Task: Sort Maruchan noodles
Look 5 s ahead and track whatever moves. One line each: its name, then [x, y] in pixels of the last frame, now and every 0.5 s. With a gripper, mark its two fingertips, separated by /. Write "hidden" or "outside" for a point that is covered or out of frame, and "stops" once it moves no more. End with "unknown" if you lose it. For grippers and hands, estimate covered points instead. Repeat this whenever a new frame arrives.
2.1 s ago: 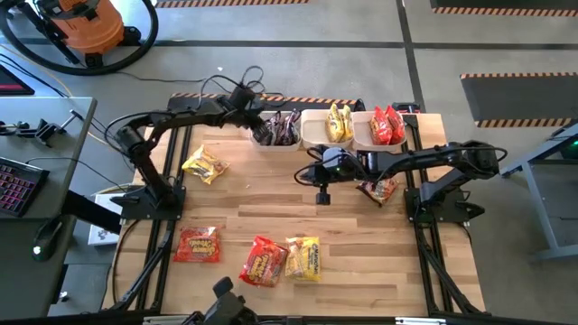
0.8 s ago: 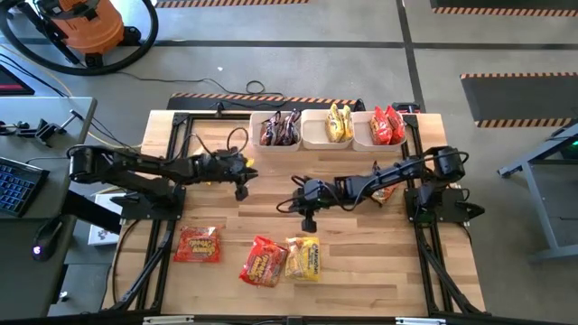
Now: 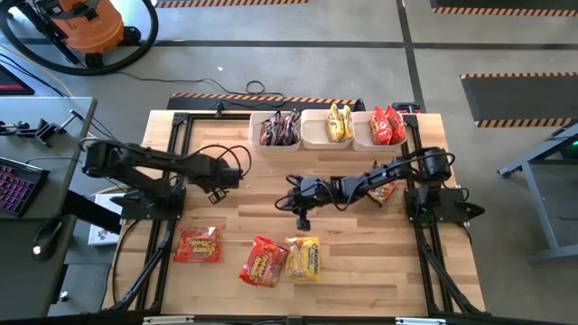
yellow noodle packet: [205, 164] [237, 172] [269, 179] [290, 180] [295, 172] [300, 164] [302, 160] [300, 158] [305, 146] [318, 131] [323, 127]
robot's left gripper: [204, 174]/[208, 180] [203, 178]/[205, 183] [251, 191]/[251, 191] [291, 178]/[291, 178] [304, 167]/[304, 167] [305, 161]/[305, 161] [305, 161]/[305, 161] [304, 160]/[304, 160] [295, 155]/[294, 158] [277, 149]/[276, 152] [277, 150]/[277, 151]
robot's right gripper: [281, 208]/[281, 208] [281, 209]/[281, 209] [284, 208]/[284, 208] [290, 200]/[290, 200] [308, 187]/[308, 187] [311, 177]/[313, 175] [298, 175]/[312, 166] [298, 168]/[306, 163] [302, 162]/[305, 159] [330, 122]/[333, 121] [330, 125]/[333, 124]

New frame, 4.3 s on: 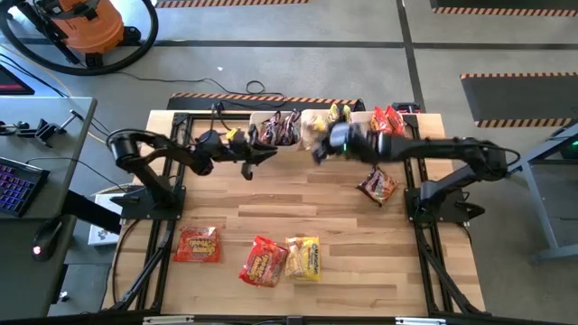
yellow noodle packet: [316, 132] [321, 129] [326, 126] stops
robot's left gripper: [279, 149]/[278, 152] [277, 150]/[277, 151] [277, 150]/[277, 151] [277, 150]/[277, 151] [277, 150]/[277, 151] [277, 150]/[277, 151] [277, 151]/[277, 152] [279, 155]/[278, 156] [284, 179]/[284, 180] [260, 227]/[259, 233] [263, 238]/[261, 246]
robot's right gripper: [318, 138]/[321, 136] [330, 123]/[334, 122] [330, 126]/[333, 125] [326, 125]/[330, 125] [326, 123]/[329, 122] [325, 126]/[332, 124] [328, 113]/[336, 108] [310, 127]/[310, 126] [311, 157]/[311, 157] [310, 165]/[310, 165] [310, 165]/[310, 165]

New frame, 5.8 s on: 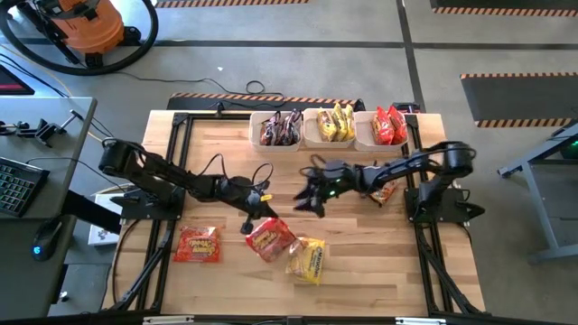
red noodle packet: [271, 238] [272, 236] [274, 232] [272, 212] [288, 182] [297, 177] [299, 178] [299, 177] [299, 177] [299, 177] [297, 187]
robot's left gripper: [278, 217]/[278, 217] [279, 214]/[279, 214] [279, 209]/[279, 209] [266, 185]/[266, 186] [264, 175]/[264, 179] [281, 176]/[281, 185] [282, 174]/[279, 183] [278, 174]/[273, 182] [285, 169]/[281, 183] [286, 174]/[285, 178] [284, 181]/[284, 181]
robot's right gripper: [294, 208]/[294, 199] [277, 226]/[278, 219] [277, 229]/[276, 226] [274, 214]/[274, 212] [292, 175]/[293, 173] [304, 176]/[304, 174] [304, 179]/[304, 177] [304, 179]/[304, 177] [304, 177]/[304, 175] [304, 176]/[305, 172] [318, 176]/[323, 162]

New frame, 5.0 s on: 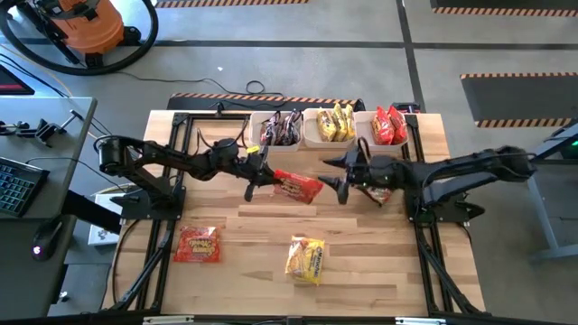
red noodle packet: [297, 187] [296, 190] [297, 190] [305, 179] [373, 120] [377, 124] stops
robot's left gripper: [284, 181]/[284, 181] [284, 184]/[284, 184] [284, 184]/[284, 184] [281, 170]/[280, 174] [270, 158]/[270, 162] stops
robot's right gripper: [318, 176]/[323, 162] [300, 186]/[302, 172] [295, 196]/[296, 186] [303, 179]/[303, 178] [373, 124]/[373, 124] [377, 120]/[377, 120] [376, 122]/[376, 122] [377, 117]/[377, 117] [376, 124]/[376, 124] [376, 126]/[378, 125] [375, 111]/[385, 108]

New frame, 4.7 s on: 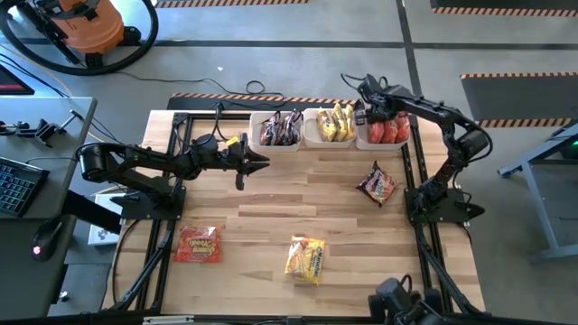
yellow noodle packet: [305, 260] [305, 260] [305, 260] [305, 260] [305, 255] [305, 251] [301, 237] [300, 237] [299, 237] [299, 236] [299, 232]
robot's left gripper: [270, 160]/[270, 164] [270, 161]/[270, 165] [270, 164]/[270, 167] [271, 175]/[271, 178] [273, 175]/[273, 179] [273, 177]/[272, 181] [277, 182]/[277, 185] [285, 203]/[282, 209] [293, 218]/[289, 225] [288, 225]/[288, 226] [292, 217]/[292, 217]
robot's right gripper: [375, 119]/[381, 118] [374, 108]/[384, 105] [357, 133]/[357, 133] [314, 226]/[314, 226] [304, 237]/[304, 237] [310, 239]/[310, 239] [306, 228]/[306, 228] [301, 217]/[301, 217] [301, 217]/[301, 217] [305, 216]/[305, 216] [310, 219]/[311, 218]

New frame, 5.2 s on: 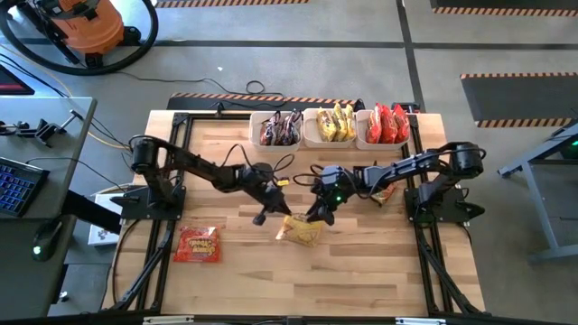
yellow noodle packet: [300, 230] [297, 227] [296, 227] [295, 227] [292, 225] [286, 223] [286, 221] [287, 220] [288, 218] stops
robot's left gripper: [291, 215]/[291, 215] [290, 216]/[290, 216] [291, 215]/[291, 215] [292, 213]/[292, 213] [293, 209]/[293, 209] [294, 208]/[294, 208] [294, 208]/[294, 208] [294, 206]/[294, 206] [295, 206]/[295, 206] [297, 203]/[297, 203] [297, 202]/[297, 202]
robot's right gripper: [307, 220]/[307, 214] [302, 211]/[301, 200] [303, 221]/[299, 211] [302, 222]/[300, 215] [302, 230]/[299, 222] [294, 225]/[294, 217] [290, 220]/[293, 210] [286, 219]/[289, 207] [294, 210]/[297, 199] [289, 220]/[290, 209] [292, 224]/[291, 215]

